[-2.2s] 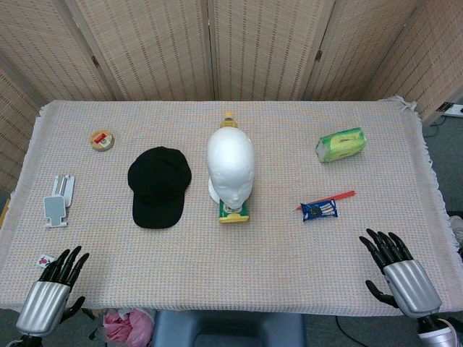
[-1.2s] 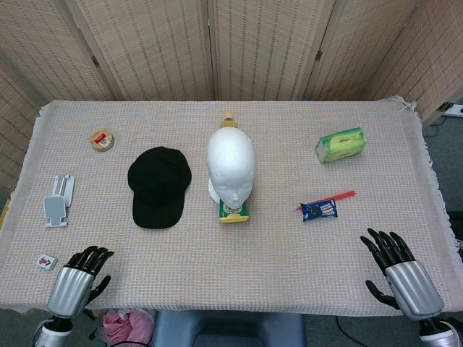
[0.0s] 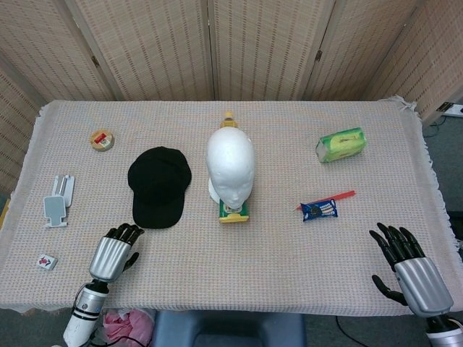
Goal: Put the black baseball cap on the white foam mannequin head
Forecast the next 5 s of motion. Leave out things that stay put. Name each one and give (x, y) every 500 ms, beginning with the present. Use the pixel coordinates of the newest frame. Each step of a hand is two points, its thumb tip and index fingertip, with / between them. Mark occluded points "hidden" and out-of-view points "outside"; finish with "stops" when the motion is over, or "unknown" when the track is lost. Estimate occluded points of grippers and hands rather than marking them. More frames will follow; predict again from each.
left robot hand: (137, 253)/(144, 231) (141, 244)/(142, 223) (143, 239)/(144, 218) (144, 235)/(146, 214) (146, 230)/(148, 211) (149, 227)/(151, 209) (153, 225)/(155, 208) (154, 224)/(156, 207) (154, 222)/(156, 206) (153, 220)/(155, 205) (147, 219)/(149, 204)
right robot hand: (373, 275)/(370, 231) (375, 280)/(371, 235) (376, 280)/(373, 235) (378, 279)/(375, 234) (381, 278)/(378, 233) (383, 277)/(381, 232) (385, 276)/(384, 230) (386, 276)/(385, 230) (385, 276)/(385, 230) (383, 276)/(382, 231) (383, 279)/(380, 233)

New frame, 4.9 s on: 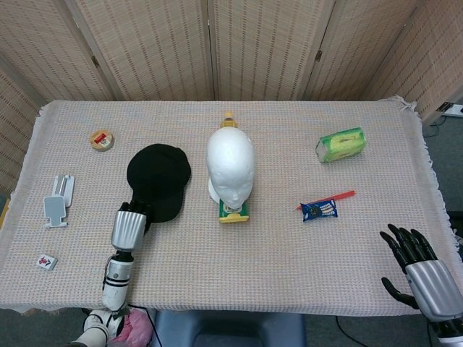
black baseball cap: (158, 182) (150, 179) (133, 168) (119, 156) (127, 145) (150, 132) (178, 127) (204, 133) (217, 143) (218, 157) (218, 165)
left robot hand: (149, 219)/(151, 205) (137, 215)/(137, 201) (120, 207)/(118, 195) (108, 199)/(104, 188) (113, 191)/(109, 180) (132, 179)/(129, 166) (158, 172)/(157, 158) (184, 177)/(187, 163) (199, 188)/(203, 173) (204, 204)/(207, 191) (205, 212)/(209, 200)
right robot hand: (383, 278)/(381, 232) (383, 281)/(380, 235) (383, 282)/(380, 236) (383, 281)/(380, 235) (385, 279)/(383, 233) (387, 276)/(387, 230) (390, 273)/(391, 227) (393, 274)/(394, 226) (393, 276)/(392, 229) (391, 281)/(388, 233) (390, 284)/(387, 236)

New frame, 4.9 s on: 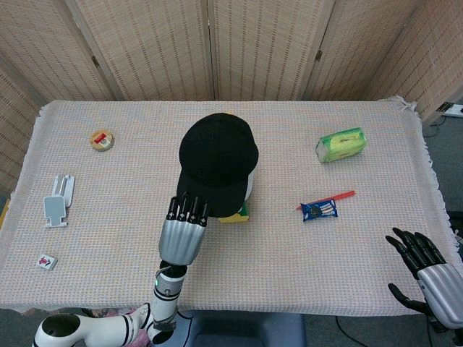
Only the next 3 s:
black baseball cap: (217, 164) (224, 167) (229, 168) stops
left robot hand: (203, 213)/(207, 200) (213, 212)/(217, 197) (216, 213)/(221, 187) (197, 219)/(205, 194) (157, 215)/(160, 183) (107, 230)/(98, 189) (66, 267)/(51, 225)
right robot hand: (389, 284)/(386, 236) (394, 283)/(391, 235) (392, 282)/(390, 234) (391, 281)/(389, 234) (389, 278)/(387, 232) (386, 276)/(383, 231) (382, 274)/(379, 230)

